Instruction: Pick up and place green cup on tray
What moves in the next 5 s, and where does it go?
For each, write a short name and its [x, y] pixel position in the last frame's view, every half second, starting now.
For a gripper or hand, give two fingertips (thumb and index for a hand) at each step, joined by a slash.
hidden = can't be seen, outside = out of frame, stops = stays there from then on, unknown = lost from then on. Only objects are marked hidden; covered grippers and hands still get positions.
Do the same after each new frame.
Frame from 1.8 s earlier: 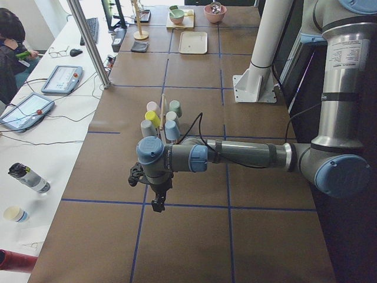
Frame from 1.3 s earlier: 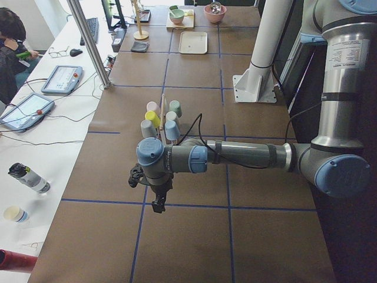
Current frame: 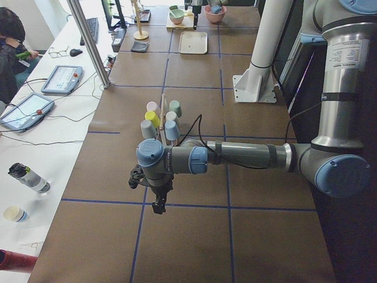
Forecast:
cream tray: [193, 42] [193, 42] [193, 43] [193, 44] [189, 46] [184, 49] [183, 59] [182, 72] [191, 85] stops
robot's right gripper: [196, 30]/[196, 27] [196, 34]/[197, 31] [197, 34]/[197, 32] [197, 33]/[197, 33] [196, 34]/[196, 33] [189, 37]/[189, 37] [186, 48]/[186, 48] [189, 62]/[189, 61] [195, 71]/[195, 71] [197, 73]/[197, 72] [193, 70]/[193, 68]

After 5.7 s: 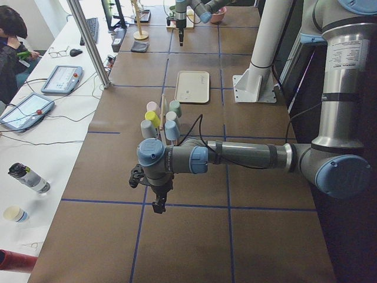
hand on the left: [16, 37]/[20, 42] [18, 40]/[23, 45] [21, 42]/[26, 48] [30, 46]/[34, 51] [39, 49]/[43, 53] [42, 46]/[46, 48] [29, 24]/[33, 26] [22, 22]/[25, 24] [14, 19]/[18, 22] [9, 18]/[13, 23] [35, 49]/[40, 55]
hand on the right: [34, 52]/[38, 55] [34, 52]/[39, 55] [34, 52]/[39, 55] [37, 52]/[42, 55] [41, 51]/[45, 54] [43, 50]/[48, 53] outside outside outside [32, 50]/[37, 55] [35, 50]/[40, 53]
robot's left gripper: [164, 210]/[171, 190] [163, 209]/[170, 189] [154, 205]/[163, 185] [148, 200]/[157, 181] [139, 180]/[151, 163] [127, 152]/[144, 141] [130, 131]/[148, 124] [144, 112]/[162, 107] [151, 96]/[169, 97] [159, 90]/[176, 96] [169, 91]/[185, 98]
robot's right gripper: [183, 47]/[183, 43] [186, 23]/[183, 17] [195, 5]/outside [200, 3]/outside stops

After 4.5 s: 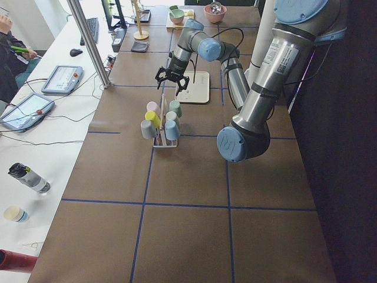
hand on the left: [7, 16]/[11, 21] [33, 47]/[38, 53] [31, 49]/[35, 56] [27, 52]/[30, 57] [25, 59]/[28, 63] [24, 62]/[27, 67] [24, 65]/[27, 69] stops
hand on the right: [32, 50]/[37, 55] [34, 50]/[40, 53] [34, 52]/[39, 55] [34, 54]/[39, 58] [24, 44]/[23, 48] outside outside outside outside outside outside
robot's left gripper: [158, 90]/[175, 96] [169, 91]/[185, 98] [172, 92]/[187, 100] [171, 95]/[185, 102] [169, 98]/[183, 106] [168, 102]/[181, 109] [167, 105]/[180, 112] [168, 109]/[181, 116] [169, 112]/[182, 119] [169, 112]/[182, 119] [170, 112]/[179, 118]

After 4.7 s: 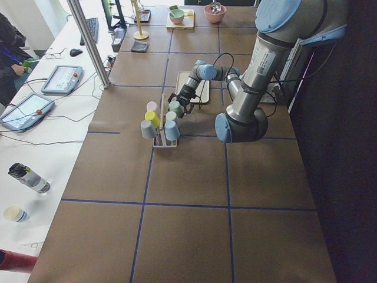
green cup: [176, 109] [175, 107] [174, 104] [175, 96] [175, 85] [177, 76] [179, 69] [181, 66] [181, 70] [181, 75] [184, 79]
hand on the left: [24, 67]/[27, 70] [24, 67]/[27, 70] [24, 67]/[27, 70] [24, 67]/[27, 70] [24, 67]/[27, 70] [24, 67]/[27, 70] [24, 67]/[27, 70] [24, 67]/[27, 70] [30, 60]/[33, 64] [36, 54]/[39, 57] [38, 48]/[42, 53]
hand on the right: outside outside [14, 40]/[11, 45] outside [15, 40]/[11, 45] [15, 40]/[11, 45] [16, 41]/[12, 45] [15, 40]/[11, 44] [25, 44]/[24, 47] [34, 48]/[37, 50] [38, 51]/[43, 53]
robot's left gripper: [169, 112]/[181, 119] [169, 112]/[178, 117] [168, 107]/[178, 113] [168, 101]/[178, 107] [168, 87]/[178, 94] [170, 77]/[181, 84] [171, 67]/[181, 71] [172, 63]/[181, 62] [171, 68]/[179, 63] [172, 75]/[180, 70] [175, 78]/[183, 74]

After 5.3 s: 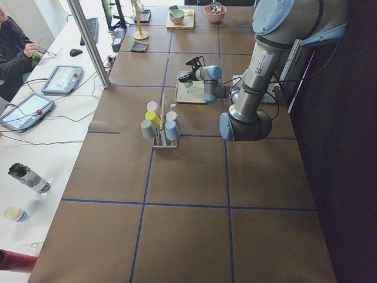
hand on the left: [37, 45]/[41, 51] [17, 19]/[21, 22] [11, 8]/[16, 12] [9, 3]/[13, 8] [11, 5]/[16, 9] [15, 9]/[20, 8] [19, 12]/[25, 7] [22, 17]/[26, 14] [23, 21]/[28, 22] [25, 24]/[28, 27] [26, 24]/[30, 27]
robot's left gripper: [179, 79]/[187, 75] [183, 79]/[191, 74] [183, 79]/[192, 74] [183, 79]/[192, 74] [184, 69]/[193, 64] [178, 67]/[190, 62] [173, 64]/[186, 61] [166, 76]/[180, 74] [147, 95]/[164, 94] [138, 144]/[153, 133] [147, 193]/[156, 174]

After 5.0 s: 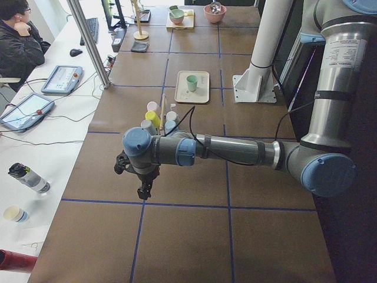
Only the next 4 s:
hand on the left: [26, 24]/[30, 27] [26, 24]/[30, 27] [27, 24]/[31, 27] [27, 24]/[31, 27] [27, 24]/[31, 27] [27, 24]/[31, 27] [27, 23]/[31, 27] [29, 24]/[34, 27] [35, 28]/[42, 28]
robot's left gripper: [149, 195]/[157, 175] [168, 216]/[173, 194] [174, 223]/[179, 201] stops

